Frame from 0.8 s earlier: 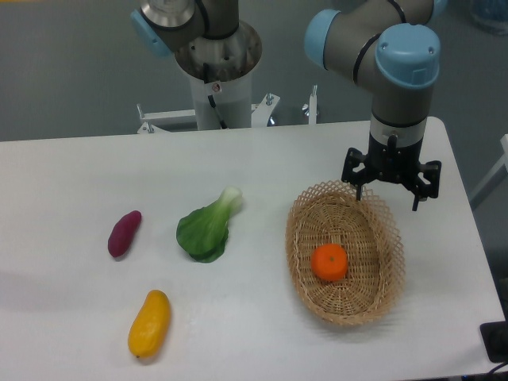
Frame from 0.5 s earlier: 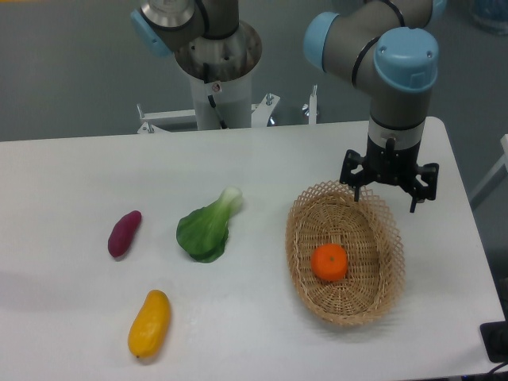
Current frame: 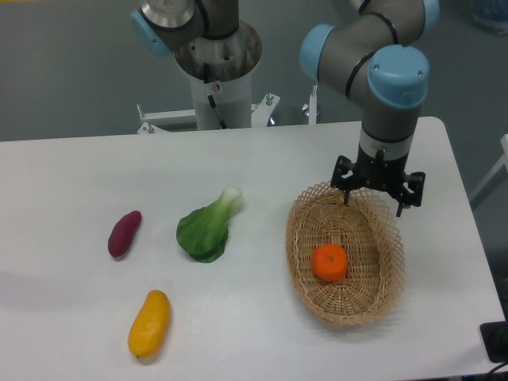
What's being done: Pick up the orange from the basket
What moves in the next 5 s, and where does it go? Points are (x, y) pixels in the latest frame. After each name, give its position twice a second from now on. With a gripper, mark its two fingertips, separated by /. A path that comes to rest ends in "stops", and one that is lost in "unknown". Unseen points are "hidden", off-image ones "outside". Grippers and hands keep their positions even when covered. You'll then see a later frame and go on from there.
orange: (329, 262) (329, 262) (329, 262) (329, 262) (330, 262) (332, 263) (339, 263) (362, 248) (395, 214) (408, 192) (411, 189)
gripper: (397, 212)/(349, 201) (386, 228)/(343, 213) (370, 245)/(326, 238) (355, 257)/(311, 250) (353, 260)/(310, 254) (351, 263)/(315, 259) (352, 264)/(319, 260) (382, 255)/(347, 251) (415, 215)/(377, 209) (428, 193)/(390, 185) (431, 193)/(392, 185)

